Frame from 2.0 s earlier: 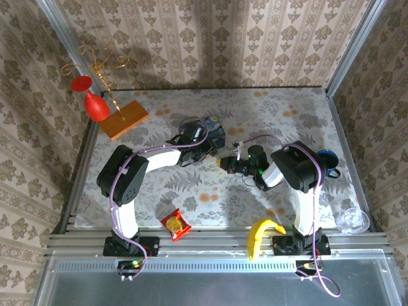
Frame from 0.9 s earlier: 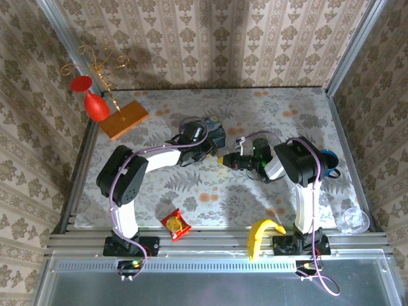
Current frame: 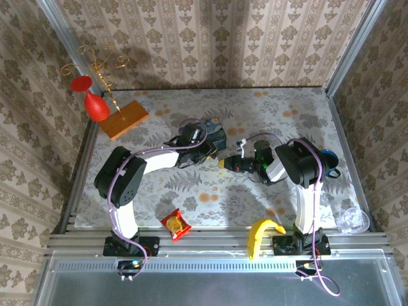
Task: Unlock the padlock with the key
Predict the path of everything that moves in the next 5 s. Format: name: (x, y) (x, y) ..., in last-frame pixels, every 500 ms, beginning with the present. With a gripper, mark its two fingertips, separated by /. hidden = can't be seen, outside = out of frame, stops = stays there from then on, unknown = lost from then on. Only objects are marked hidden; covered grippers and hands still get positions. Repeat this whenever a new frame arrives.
robot's left gripper: (212, 154)/(215, 150) (213, 159)/(216, 156) stops
robot's right gripper: (220, 163)/(220, 163) (222, 168)/(222, 168) (221, 168)/(221, 168) (221, 169)/(221, 169) (220, 168)/(220, 168) (218, 170)/(218, 170) (219, 169)/(219, 169) (219, 167)/(219, 167) (217, 164)/(220, 165) (221, 162)/(227, 163) (225, 163)/(228, 164)

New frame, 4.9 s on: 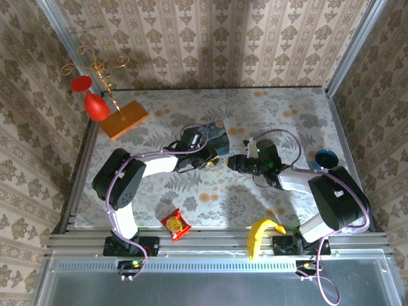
blue Starry Night tin box: (208, 140) (208, 139) (208, 139) (208, 139) (207, 139) (206, 138) (204, 137) (203, 137) stops
robot's right gripper: (226, 162)/(230, 162) (224, 165)/(228, 165) (221, 164)/(223, 165) (220, 165)/(221, 165) (220, 164)/(220, 164) (219, 163)/(219, 163) (218, 162)/(218, 162) (218, 161)/(218, 161) (218, 157)/(218, 157) stops

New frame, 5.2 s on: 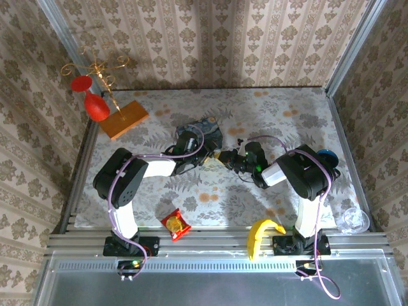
robot's left gripper: (209, 155)/(215, 147) (210, 152)/(213, 148) (210, 152)/(213, 149) (209, 151)/(212, 147) (209, 149)/(212, 146) (215, 148)/(215, 148) (211, 155)/(217, 146) (199, 161)/(210, 147) (178, 137)/(196, 128) (162, 129)/(182, 124) (166, 126)/(185, 123)
robot's right gripper: (217, 157)/(217, 157) (216, 156)/(216, 156) (216, 156)/(216, 156) (215, 154)/(215, 154) (215, 152)/(215, 152) (216, 150)/(216, 152) (218, 153)/(219, 159) (217, 145)/(221, 150) (215, 146)/(235, 150) (213, 148)/(230, 146) (209, 151)/(223, 149)

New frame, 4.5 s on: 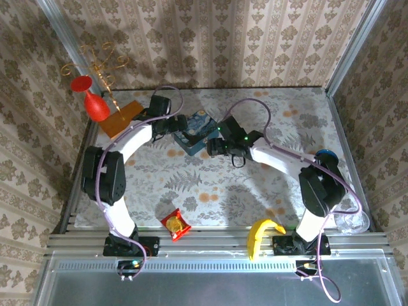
blue Starry Night tin box: (196, 132) (196, 132) (196, 132) (199, 131) (206, 133) (217, 140) (219, 145) stops
small padlock: (212, 156) (210, 157) (208, 157) (211, 157) (218, 162) (225, 171) (227, 175) (228, 174) (229, 174) (231, 174) (230, 171)
robot's left gripper: (162, 129)/(182, 124) (166, 126)/(185, 123) (172, 125)/(190, 124) (187, 118)/(199, 121) (199, 119)/(209, 125) (203, 123)/(219, 132) (182, 125)/(203, 126) (188, 150)/(208, 150) (191, 152)/(205, 151) stops
robot's right gripper: (213, 148)/(230, 146) (209, 151)/(223, 149) (209, 153)/(219, 151) (210, 152)/(217, 151) (218, 156)/(223, 156) (225, 166)/(231, 166) (226, 169)/(231, 170) (225, 169)/(231, 170) (228, 169)/(233, 170) stops

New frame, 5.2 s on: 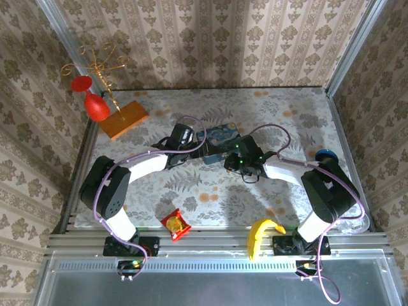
blue Starry Night tin box: (219, 143) (219, 143) (220, 143) (220, 142) (221, 142) (221, 142) (219, 140) (223, 140) (227, 141) stops
small padlock: (229, 170) (229, 169) (229, 169) (230, 168) (230, 168) (231, 167) (230, 163) (234, 164) (239, 165) (242, 165) (245, 162)
robot's left gripper: (192, 150)/(204, 148) (192, 150)/(203, 148) (192, 150)/(203, 148) (188, 151)/(203, 149) (194, 148)/(214, 145) (197, 151)/(213, 149) (196, 150)/(212, 147) (196, 149)/(211, 147) (195, 151)/(210, 149) (194, 135)/(214, 134) (199, 139)/(219, 142)
robot's right gripper: (228, 165)/(232, 166) (228, 164)/(232, 166) (228, 164)/(232, 166) (229, 163)/(233, 165) (229, 165)/(233, 167) (230, 163)/(234, 165) (229, 158)/(233, 160) (231, 158)/(234, 161) (237, 159)/(240, 162) (242, 159)/(245, 161) (244, 157)/(247, 160)

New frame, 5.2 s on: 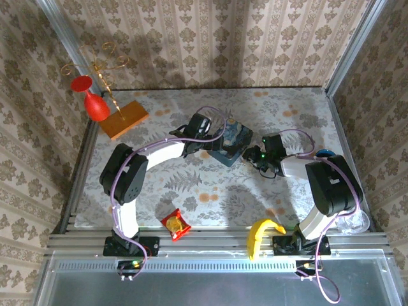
blue Starry Night tin box: (229, 142) (229, 142) (226, 142) (214, 140) (212, 140) (212, 140) (212, 140) (212, 138) (212, 135) stops
small padlock: (246, 161) (248, 158) (252, 160) (260, 164) (268, 171) (263, 165) (262, 164) (259, 161) (257, 159) (255, 157) (255, 155)
robot's left gripper: (199, 140)/(219, 142) (199, 139)/(219, 142) (195, 138)/(215, 140) (175, 132)/(196, 133) (165, 134)/(187, 133) (179, 159)/(200, 164) (181, 160)/(202, 164) (172, 154)/(194, 155) (173, 148)/(194, 147) (161, 152)/(183, 149) (136, 153)/(158, 146)
robot's right gripper: (245, 156)/(248, 158) (246, 153)/(249, 155) (249, 153)/(252, 155) (260, 158)/(264, 161) (268, 166)/(273, 168) (261, 158)/(266, 158) (258, 160)/(263, 160) (258, 160)/(263, 160) (256, 156)/(260, 156) (253, 154)/(258, 154) (250, 153)/(261, 153)

